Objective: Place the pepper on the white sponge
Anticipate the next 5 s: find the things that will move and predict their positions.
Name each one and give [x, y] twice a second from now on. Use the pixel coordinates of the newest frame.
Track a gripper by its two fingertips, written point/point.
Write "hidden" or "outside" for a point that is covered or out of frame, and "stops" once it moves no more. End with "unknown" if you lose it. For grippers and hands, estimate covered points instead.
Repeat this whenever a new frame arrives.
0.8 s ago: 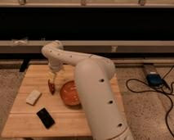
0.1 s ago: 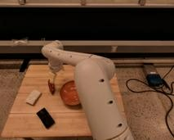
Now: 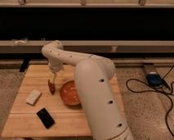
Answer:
dark red pepper: [51, 87] [51, 87] [51, 87] [51, 87] [51, 87] [51, 87] [51, 87] [52, 86] [52, 84] [46, 85] [38, 88]
robot's right gripper: [62, 72]/[52, 84] [62, 72]/[52, 84] [62, 72]/[52, 84] [62, 73]/[52, 84] [62, 73]/[52, 84] [54, 76]/[44, 88] [54, 78]/[44, 90] [55, 82]/[47, 90] [52, 85]/[50, 87] [47, 84]/[46, 85] [37, 88]/[37, 89]

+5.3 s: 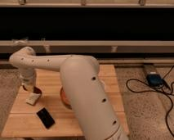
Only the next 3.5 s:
dark red pepper: [33, 90] [31, 92] [29, 95] [30, 95] [31, 95] stops
robot's right gripper: [32, 91]/[32, 92] [27, 95]/[27, 96] [28, 97]/[28, 98] [31, 94]/[29, 102] [33, 89]/[30, 103] [34, 89]/[30, 102] [35, 86]/[31, 100] [39, 82]/[34, 95]

